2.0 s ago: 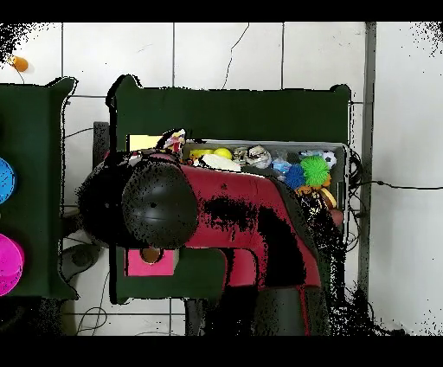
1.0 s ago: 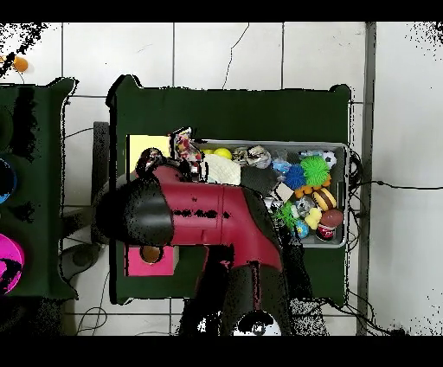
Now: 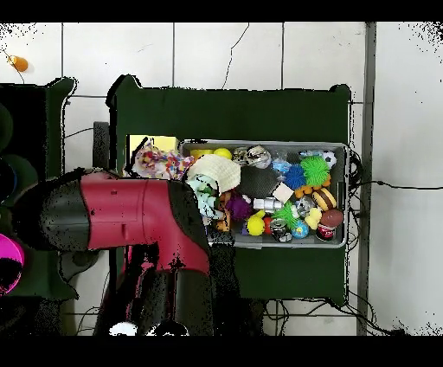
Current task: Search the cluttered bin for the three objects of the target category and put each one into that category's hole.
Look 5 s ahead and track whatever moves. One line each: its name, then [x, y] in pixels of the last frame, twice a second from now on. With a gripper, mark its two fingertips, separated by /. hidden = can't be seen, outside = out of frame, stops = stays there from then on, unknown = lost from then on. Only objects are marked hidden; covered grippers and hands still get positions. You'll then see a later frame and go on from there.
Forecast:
colorful polka-dot cloth: [159, 163] [142, 167] [138, 165] [140, 156] [150, 148] [166, 152] [167, 161] [161, 167] [156, 166] stops
gripper: [142, 172]/[142, 172] [127, 181]/[127, 181] [120, 169]/[120, 169] [119, 159]/[119, 159] [137, 146]/[137, 146] [156, 146]/[156, 146] [165, 161]/[165, 161] [156, 167]/[156, 167] [151, 163]/[151, 163] [155, 161]/[155, 161] [160, 157]/[160, 157]

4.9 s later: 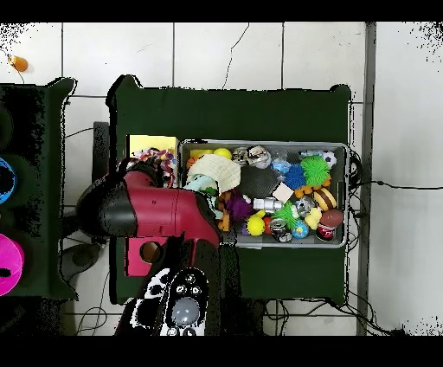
colorful polka-dot cloth: [154, 166] [155, 164] [155, 162] [151, 158] [150, 157] [150, 155] [150, 158] stops
gripper: [160, 157]/[160, 157] [165, 151]/[165, 151] [163, 146]/[163, 146] [152, 138]/[152, 138] [137, 135]/[153, 141] [141, 130]/[156, 136] [135, 136]/[152, 143] [132, 144]/[144, 149] [139, 147]/[139, 147] [146, 144]/[146, 144] [167, 136]/[167, 136]

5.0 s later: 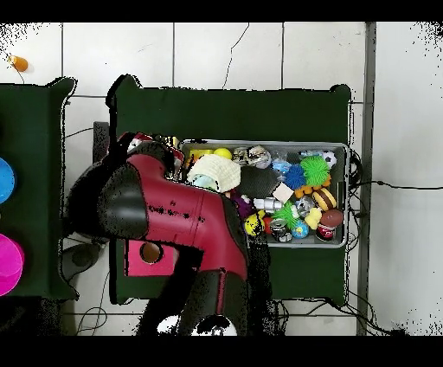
colorful polka-dot cloth: [150, 160] [150, 161] [150, 161] [150, 161] [150, 161] [150, 161] [147, 161] [143, 162] [142, 163] [137, 166] [141, 163]
gripper: [167, 136]/[167, 136] [171, 142]/[171, 142] [157, 153]/[157, 153] [154, 155]/[154, 155] [155, 150]/[155, 150] [160, 149]/[160, 149] [162, 155]/[162, 155] [153, 161]/[153, 161] [154, 161]/[154, 161] [161, 158]/[161, 158] [167, 148]/[167, 148]

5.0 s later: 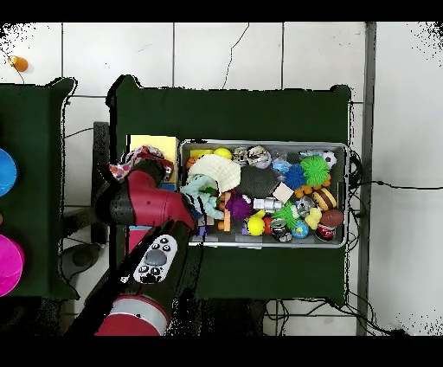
gripper: [168, 145]/[168, 145] [168, 145]/[168, 145] [164, 156]/[164, 156] [159, 163]/[159, 163] [162, 158]/[162, 158] [151, 167]/[151, 167] [131, 160]/[131, 160] [124, 158]/[124, 158] [131, 156]/[131, 156] [140, 144]/[140, 144] [144, 141]/[144, 141]

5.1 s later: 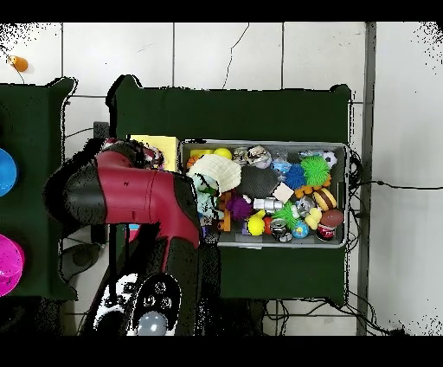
gripper: [144, 141]/[144, 141] [147, 144]/[147, 144] [147, 147]/[147, 147] [144, 149]/[144, 149] [143, 152]/[143, 152] [143, 153]/[143, 153] [136, 159]/[136, 159] [133, 158]/[133, 158] [139, 159]/[139, 159] [139, 161]/[139, 161] [141, 165]/[141, 165]

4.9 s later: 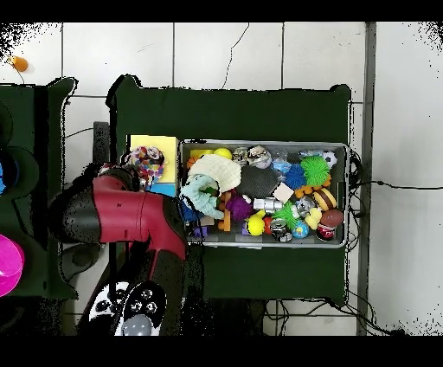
gripper: [140, 165]/[140, 165] [146, 161]/[146, 161] [155, 158]/[155, 158] [165, 155]/[165, 155] [164, 154]/[164, 154] [164, 153]/[164, 153] [162, 150]/[162, 150] [161, 148]/[161, 148] [162, 150]/[162, 150] [165, 161]/[165, 161] [174, 180]/[174, 180]

